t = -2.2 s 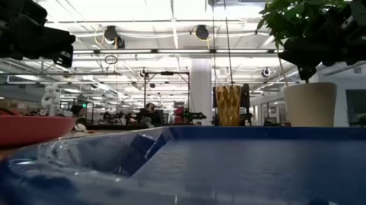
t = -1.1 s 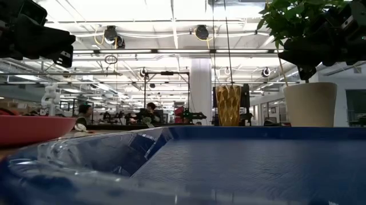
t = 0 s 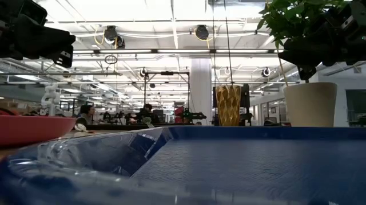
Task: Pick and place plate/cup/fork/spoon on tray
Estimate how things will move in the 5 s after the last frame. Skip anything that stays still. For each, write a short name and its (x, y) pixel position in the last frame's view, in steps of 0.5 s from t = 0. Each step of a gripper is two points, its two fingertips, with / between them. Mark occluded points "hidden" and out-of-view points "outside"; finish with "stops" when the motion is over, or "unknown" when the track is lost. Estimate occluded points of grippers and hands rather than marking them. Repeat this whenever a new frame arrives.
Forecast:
amber faceted cup: (228, 108) (228, 108) (228, 108) (228, 108) (228, 108) (228, 108) (228, 108) (228, 108) (228, 108) (228, 108) (262, 93)
robot's left gripper: (73, 37)/(68, 34) (73, 37)/(68, 34) (75, 26)/(70, 23) outside outside outside (130, 8)/(131, 7) (129, 17)/(130, 16) (127, 19)/(127, 18) stops
robot's right gripper: (285, 58)/(281, 65) (285, 58)/(281, 65) (279, 53)/(276, 60) (278, 51)/(276, 57) (280, 29)/(277, 36) (241, 13)/(241, 17) (216, 28)/(218, 29) (218, 72)/(220, 71) (226, 80)/(228, 79) (229, 90)/(231, 89) (236, 87)/(236, 87)

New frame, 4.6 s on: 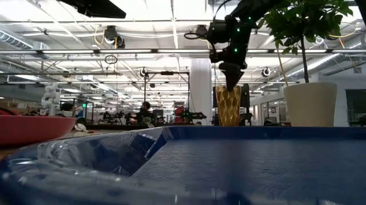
amber faceted cup: (228, 108) (270, 89) (312, 71) (349, 56) (364, 61) (364, 73) (365, 77) stops
robot's right gripper: (231, 92)/(232, 91) (235, 80)/(235, 80) (291, 43)/(291, 44) (354, 20)/(354, 20) outside outside outside outside (324, 11)/(329, 19) (270, 28)/(273, 33) (250, 59)/(249, 63)

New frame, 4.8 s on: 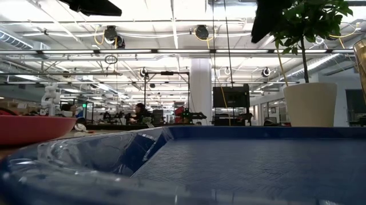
amber faceted cup: (365, 77) (365, 77) (365, 77) (365, 77) (365, 78) (364, 78) (360, 82) (350, 88) (331, 88) (313, 91) (300, 92)
blue plastic tray: (212, 164) (212, 164) (212, 164) (212, 164) (212, 164) (213, 164) (208, 162) (201, 161) (196, 158) (193, 155) (195, 147)
robot's right gripper: (254, 39)/(254, 44) (243, 81)/(242, 86) (241, 111)/(238, 115) (226, 113)/(223, 117) (235, 130)/(232, 132) (232, 133)/(231, 134) (220, 130)/(219, 131) (205, 125)/(205, 126) (195, 129)/(195, 129) (181, 129)/(181, 130) (178, 125)/(178, 125)

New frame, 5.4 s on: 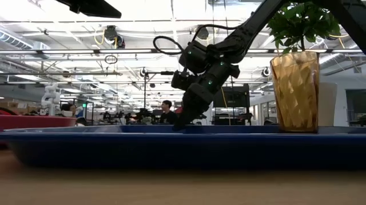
amber faceted cup: (296, 92) (288, 93) (279, 93) stops
pink plate: (23, 130) (23, 130) (21, 130) (21, 130) (21, 130) (21, 130) (21, 130) (21, 130) (21, 130) (21, 130) (20, 115)
robot's left gripper: (123, 15)/(122, 15) (126, 22)/(126, 21) (138, 22)/(138, 22) (138, 23)/(138, 23) (137, 25)/(137, 24) (137, 24)/(137, 24) (121, 44)/(121, 44) (73, 56)/(72, 52) (0, 24)/outside outside outside
robot's right gripper: (175, 129)/(175, 129) (173, 129)/(173, 129) (165, 121)/(165, 122) (165, 121)/(166, 122) (167, 108)/(168, 110) (198, 62)/(199, 67) (195, 38)/(194, 48) outside outside outside outside

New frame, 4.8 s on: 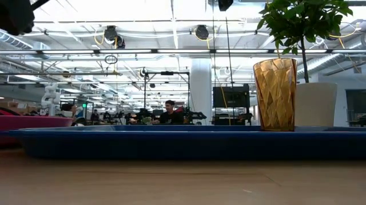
pink plate: (21, 130) (18, 93) (20, 109) (29, 108) (46, 88) (46, 112) (33, 129) (34, 129) (33, 109) (53, 82) (104, 75)
robot's left gripper: outside outside outside outside (35, 35)/(35, 35) (47, 36)/(47, 35) outside outside outside (28, 62)/(28, 62) (91, 68)/(90, 67)

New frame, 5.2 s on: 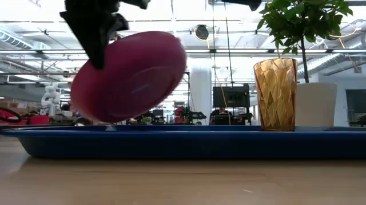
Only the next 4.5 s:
pink plate: (129, 77) (178, 77) (198, 92) (229, 106) (247, 113) (253, 117) (260, 118) (261, 120) stops
robot's left gripper: (102, 69)/(102, 69) (139, 71)/(138, 71) (152, 92)/(152, 92) (166, 88)/(166, 88) (173, 88)/(161, 88) (169, 88)/(156, 89) (168, 88)/(155, 89) (168, 88)/(155, 89) (169, 88)/(156, 89) (185, 82)/(176, 86)
robot's right gripper: outside outside/(238, 3) outside/(246, 9) stops

